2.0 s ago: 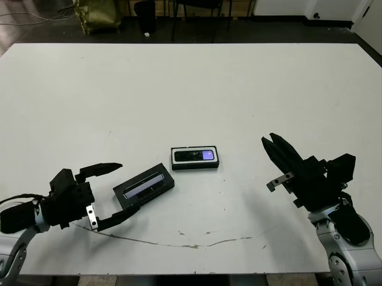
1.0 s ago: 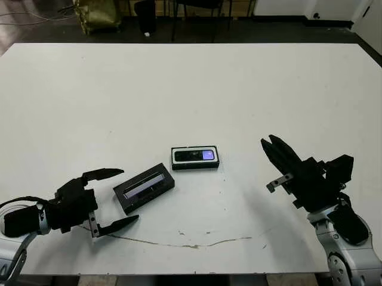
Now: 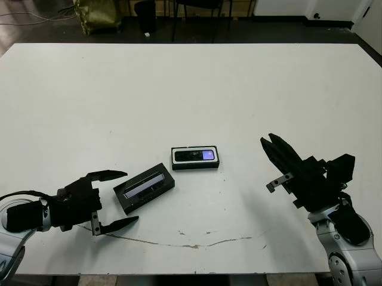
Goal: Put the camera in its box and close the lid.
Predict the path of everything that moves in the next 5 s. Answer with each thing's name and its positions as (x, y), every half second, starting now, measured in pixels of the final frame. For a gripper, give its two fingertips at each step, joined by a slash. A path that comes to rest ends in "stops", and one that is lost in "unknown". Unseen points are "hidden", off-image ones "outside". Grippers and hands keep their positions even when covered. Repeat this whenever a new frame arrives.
black box lid: (144, 189) (144, 189) (143, 185) (141, 179) (137, 161) (129, 125) (146, 124) (159, 133) (166, 144) (176, 148) (187, 150)
left gripper: (128, 174)/(139, 217) (128, 174)/(139, 217) (126, 175)/(138, 210) (123, 177)/(136, 199) (117, 164)/(133, 178) (108, 129)/(127, 145) (125, 125)/(141, 142) (139, 130)/(150, 147) (148, 139)/(156, 154) (158, 143)/(165, 158) (169, 145)/(175, 161)

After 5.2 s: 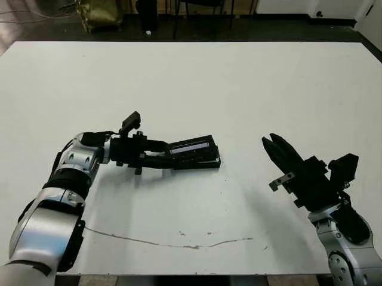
black box lid: (192, 151) (197, 153) (199, 155) (201, 157) (197, 157) stops
left gripper: (174, 147)/(180, 162) (178, 147)/(183, 164) (180, 146)/(185, 166) (182, 146)/(187, 167) (189, 140)/(190, 173) (190, 128)/(189, 168) (190, 121)/(190, 152) (193, 119)/(196, 132) (199, 128)/(204, 130) (198, 142)/(204, 144) (188, 138)/(193, 141)

